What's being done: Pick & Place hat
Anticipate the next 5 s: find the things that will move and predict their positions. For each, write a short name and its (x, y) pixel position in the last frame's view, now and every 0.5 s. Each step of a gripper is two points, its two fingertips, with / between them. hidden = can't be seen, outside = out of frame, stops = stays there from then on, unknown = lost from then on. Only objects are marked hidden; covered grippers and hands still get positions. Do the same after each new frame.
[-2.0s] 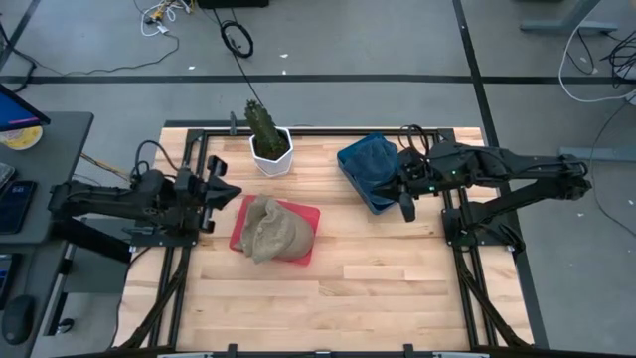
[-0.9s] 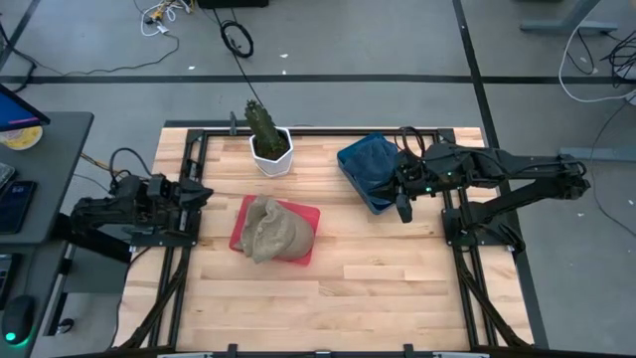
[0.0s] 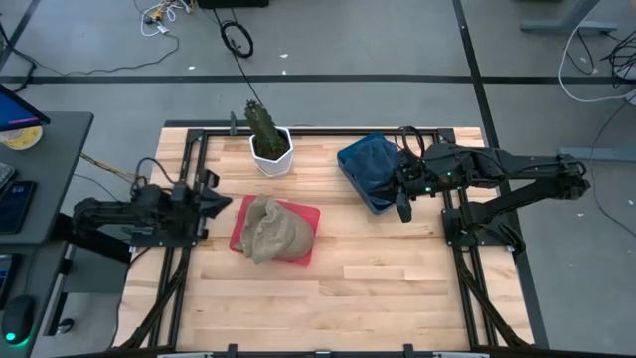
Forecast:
robot's left gripper: (229, 199)/(229, 199) (245, 205)/(245, 205) (250, 211)/(250, 211) stops
robot's right gripper: (368, 194)/(369, 192) (371, 196)/(372, 195) (371, 196)/(372, 195) (371, 194)/(372, 193) (371, 194)/(372, 193) (372, 194)/(372, 193) (373, 194)/(373, 193) (390, 191)/(390, 191) (397, 197)/(397, 197) (423, 194)/(423, 194) (429, 189)/(429, 189)

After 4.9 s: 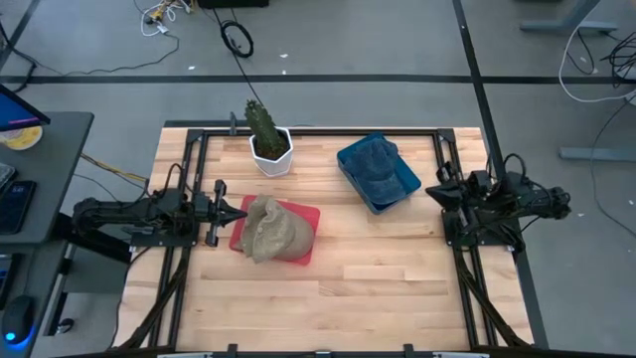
robot's right gripper: (426, 191)/(426, 191) (425, 185)/(425, 184) (439, 183)/(439, 183) (430, 189)/(430, 189) (408, 203)/(408, 203) (399, 211)/(399, 211) stops

